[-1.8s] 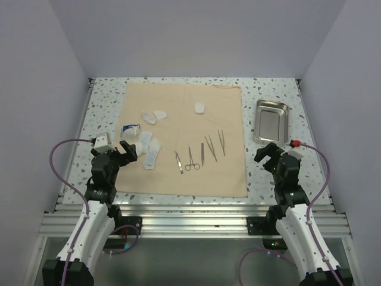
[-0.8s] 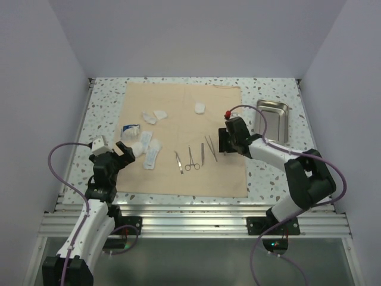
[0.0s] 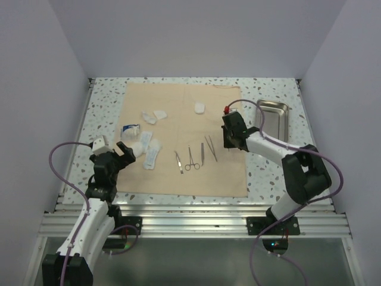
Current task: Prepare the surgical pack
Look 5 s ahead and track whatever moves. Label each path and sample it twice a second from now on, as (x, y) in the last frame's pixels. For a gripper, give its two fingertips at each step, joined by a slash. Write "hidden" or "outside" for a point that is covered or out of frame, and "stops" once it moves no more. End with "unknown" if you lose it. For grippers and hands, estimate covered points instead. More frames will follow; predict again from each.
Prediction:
steel tweezers: (227, 138) (259, 123) (259, 123) (259, 124) (259, 124) (259, 124) (259, 124) (259, 124) (259, 124) (259, 124) hidden
long steel tweezers: (211, 147) (211, 147) (211, 147) (211, 147) (211, 147) (212, 147) (247, 129) (265, 121) (263, 123) (263, 123) hidden
dark flat steel instrument: (202, 154) (202, 154) (202, 154) (202, 154) (202, 154) (202, 154) (202, 154) (202, 154) (202, 154) (204, 153) (219, 145)
robot's right gripper: (228, 143)/(228, 143) (258, 123)/(258, 123) (259, 130)/(262, 131) (228, 125)/(238, 124) (211, 153)/(219, 150) (213, 153)/(215, 153) (245, 131)/(245, 131) (266, 126)/(266, 126) (259, 124)/(267, 125) (209, 144)/(218, 142) (202, 158)/(207, 157)

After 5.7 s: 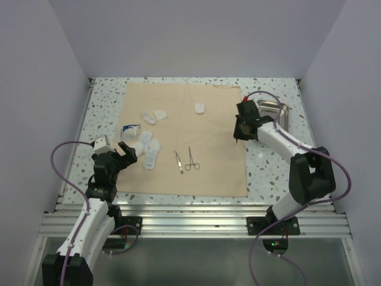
dark flat steel instrument: (238, 133) (271, 130) (275, 129) (275, 129) (275, 129) (275, 129) (275, 129) (275, 129) (275, 129) hidden hidden
shiny scalpel handle: (179, 162) (179, 162) (179, 162) (179, 162) (179, 162) (179, 162) (186, 158) (245, 124) (266, 124) hidden hidden
robot's right gripper: (237, 137)/(238, 137) (274, 127)/(275, 127) (269, 127)/(276, 130) (210, 143)/(217, 142) (183, 164)/(190, 161) (174, 162)/(181, 160) (177, 160)/(178, 159) (242, 119)/(243, 119) (270, 118)/(271, 118) (268, 121)/(274, 123) (206, 134)/(212, 133)

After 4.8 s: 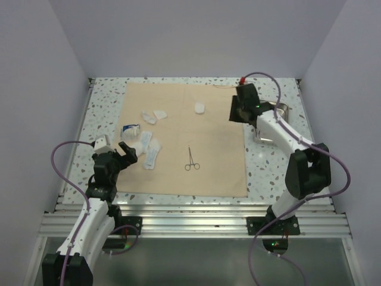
ring-handled forceps: (192, 160) (192, 160) (192, 160) (192, 160) (193, 160) (193, 157) (192, 155) (193, 155) (194, 152) (196, 150) (197, 148)
robot's left gripper: (116, 156)/(134, 149) (116, 156)/(134, 149) (116, 156)/(134, 149) (116, 156)/(134, 149) (126, 150)/(143, 147) (159, 149)/(174, 155) (180, 147)/(192, 154) (186, 146)/(196, 150) (191, 151)/(195, 152) (197, 151)/(197, 151) (202, 143)/(202, 143)
robot's right gripper: (233, 117)/(239, 118) (189, 147)/(194, 146) (186, 143)/(190, 142) (188, 144)/(189, 144) (191, 142)/(191, 142) (190, 136)/(190, 136) (188, 136)/(188, 136) (189, 137)/(189, 137) (189, 138)/(189, 138) (190, 134)/(200, 134) (197, 133)/(207, 132)

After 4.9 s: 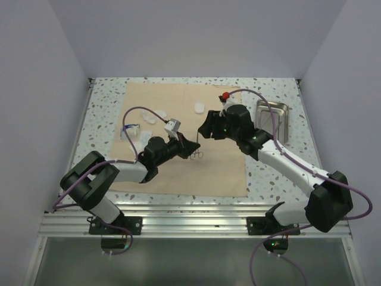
ring-handled forceps: (197, 148) (199, 147) (199, 146) (223, 135) (253, 124) (269, 124) hidden hidden hidden hidden hidden
robot's left gripper: (200, 144)/(200, 144) (202, 142)/(202, 142) (202, 142)/(202, 142) (192, 138)/(200, 141) (150, 138)/(168, 137) (140, 144)/(159, 142) (134, 140)/(154, 136) (118, 140)/(136, 130) (108, 143)/(122, 131) (119, 140)/(122, 137) (121, 132)/(121, 132)
robot's right gripper: (199, 129)/(209, 129) (197, 133)/(204, 132) (197, 136)/(198, 135) (206, 132)/(206, 132) (272, 110)/(273, 110) (275, 113)/(275, 114) (269, 121)/(275, 123) (234, 106)/(241, 107) (228, 116)/(236, 117) (228, 114)/(235, 114) (220, 116)/(227, 116)

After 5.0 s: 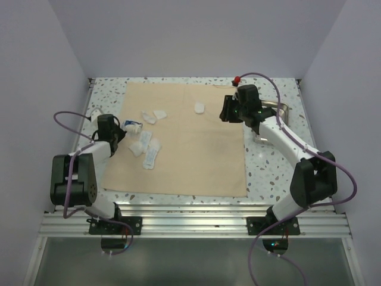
clear packet with blue label: (133, 128) (146, 131) (162, 126) (171, 128) (178, 126) (204, 123) (254, 120) (268, 122) (266, 122) (267, 127) (267, 127)
robot's left gripper: (121, 132)/(121, 132) (144, 120)/(144, 120) (163, 117)/(163, 117) (173, 122)/(173, 122) (173, 123)/(174, 123) (162, 124)/(178, 118) (139, 118)/(155, 110) (135, 119)/(152, 111) (134, 120)/(151, 112) (138, 111)/(154, 104) (137, 118)/(154, 114)
robot's right gripper: (220, 116)/(227, 116) (191, 124)/(205, 123) (182, 134)/(193, 124) (171, 138)/(184, 126) (178, 130)/(178, 130) (197, 128)/(197, 128) (262, 111)/(262, 111) (270, 116)/(270, 116) (267, 118)/(273, 124) (271, 115)/(280, 122) (269, 116)/(277, 123)

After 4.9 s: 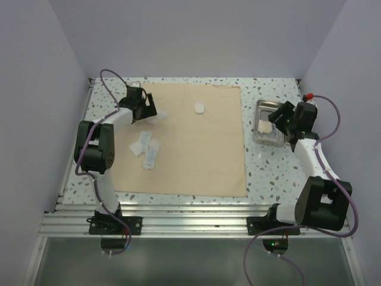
clear packet with blue label: (267, 127) (267, 127) (267, 127) (267, 127) hidden hidden hidden hidden hidden (261, 147) (261, 147)
crumpled white gauze: (149, 118) (149, 118) (150, 118) (167, 112) (174, 109) (180, 107) (185, 110) (200, 119) (239, 138) (262, 149) (263, 151)
steel tray: (271, 122) (271, 122) (271, 122) (271, 122) (271, 124) (270, 127) (267, 135) (266, 141) stops
robot's left gripper: (137, 117)/(154, 112) (146, 119)/(154, 119) (152, 120)/(152, 120) (173, 110)/(173, 110) (181, 110)/(181, 110) (180, 107)/(180, 107) (182, 109)/(182, 109) (199, 117)/(199, 117) (248, 138)/(248, 138) (265, 143)/(272, 147) (251, 127)/(264, 136)
robot's right gripper: (270, 116)/(278, 123) (268, 115)/(276, 122) (253, 115)/(262, 120) (252, 117)/(259, 120) (250, 132)/(256, 133) (253, 136)/(258, 137) (248, 141)/(250, 141) (244, 154)/(254, 155) (264, 129)/(275, 133) (273, 127)/(283, 132) (274, 128)/(284, 133)

